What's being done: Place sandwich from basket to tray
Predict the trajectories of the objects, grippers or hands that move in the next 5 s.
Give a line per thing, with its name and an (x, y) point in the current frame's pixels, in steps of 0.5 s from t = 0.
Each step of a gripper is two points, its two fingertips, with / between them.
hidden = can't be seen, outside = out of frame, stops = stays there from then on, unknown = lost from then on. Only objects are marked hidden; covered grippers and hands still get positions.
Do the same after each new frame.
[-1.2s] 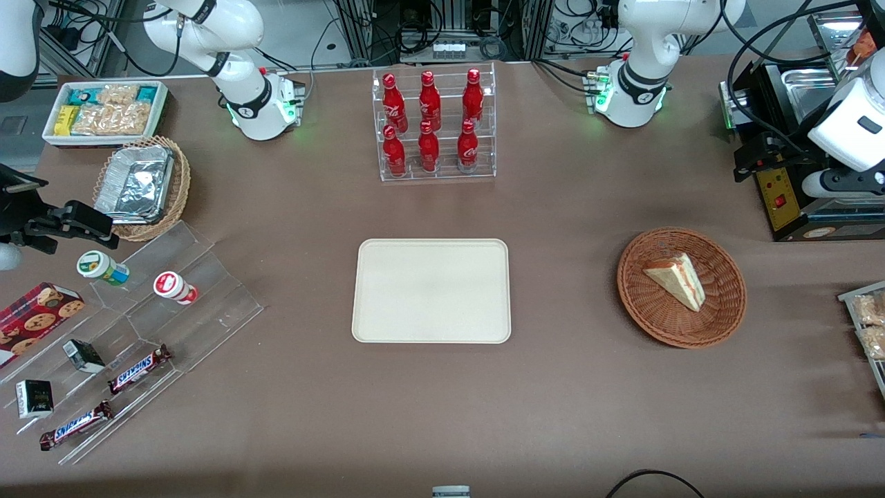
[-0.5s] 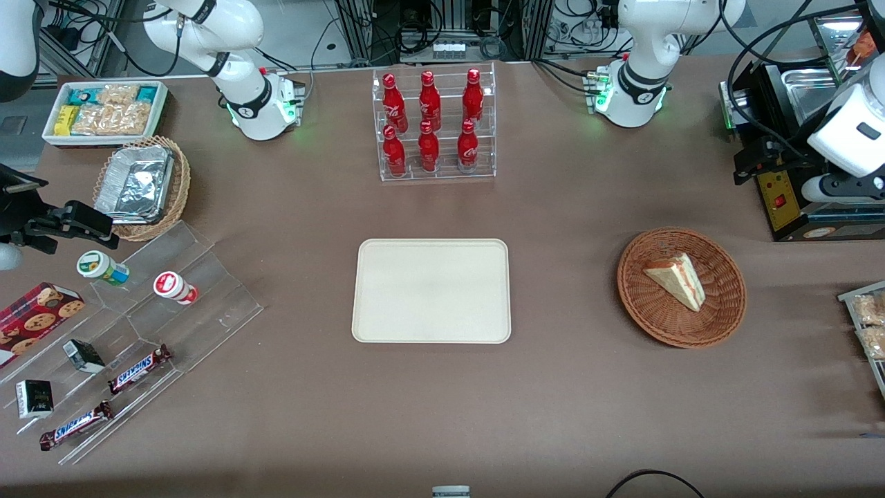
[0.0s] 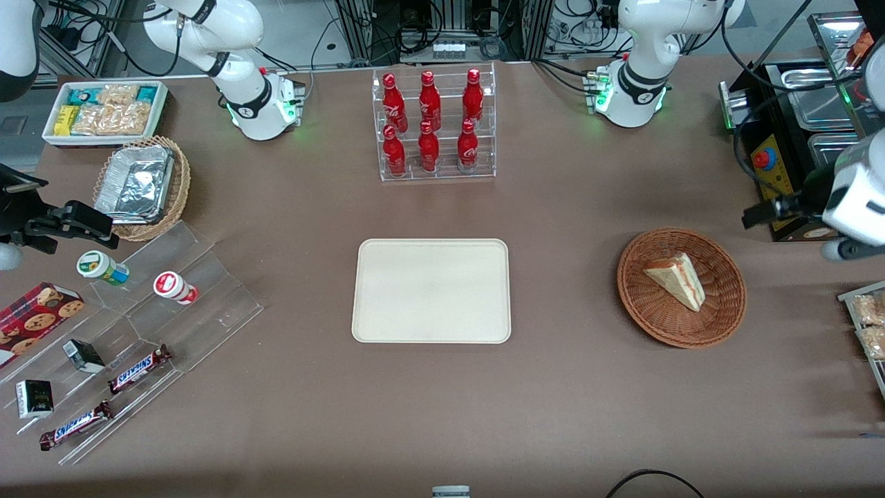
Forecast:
triangular sandwich: (678, 281) (678, 281) (678, 281) (678, 281) (678, 281) (679, 281) (680, 281) (623, 285) (555, 300) (489, 292) (482, 291)
gripper: (747, 223)/(797, 211) (718, 253)/(757, 232) (697, 274)/(722, 246) (684, 285)/(703, 255) (676, 289)/(694, 261) (672, 286)/(683, 270) (679, 279)/(687, 271) (628, 278)/(636, 275) (546, 285)/(555, 283) (488, 278)/(496, 278) (476, 283)/(484, 283)

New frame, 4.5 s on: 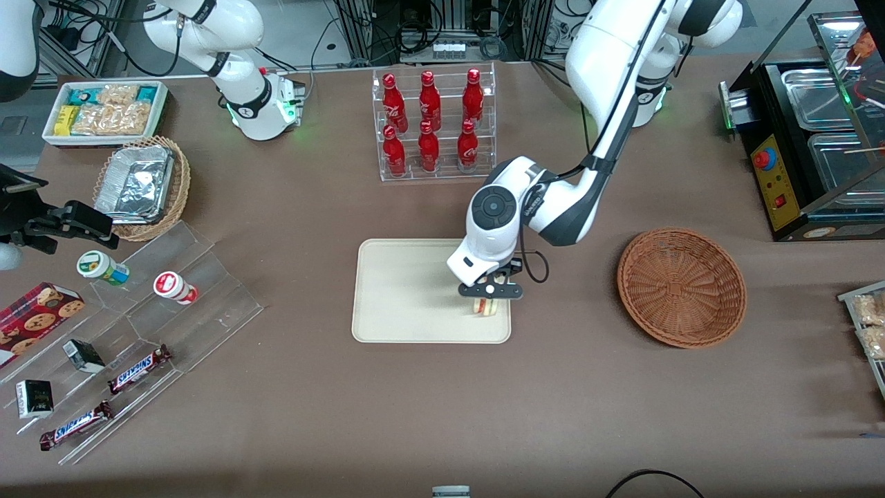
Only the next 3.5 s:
gripper: (486, 278)/(495, 278) (476, 284)/(484, 283) (472, 285)/(487, 284) (472, 281)/(511, 278) (555, 279)/(599, 267) (658, 260)/(706, 255) (735, 226)/(790, 218) (753, 203)/(811, 197)

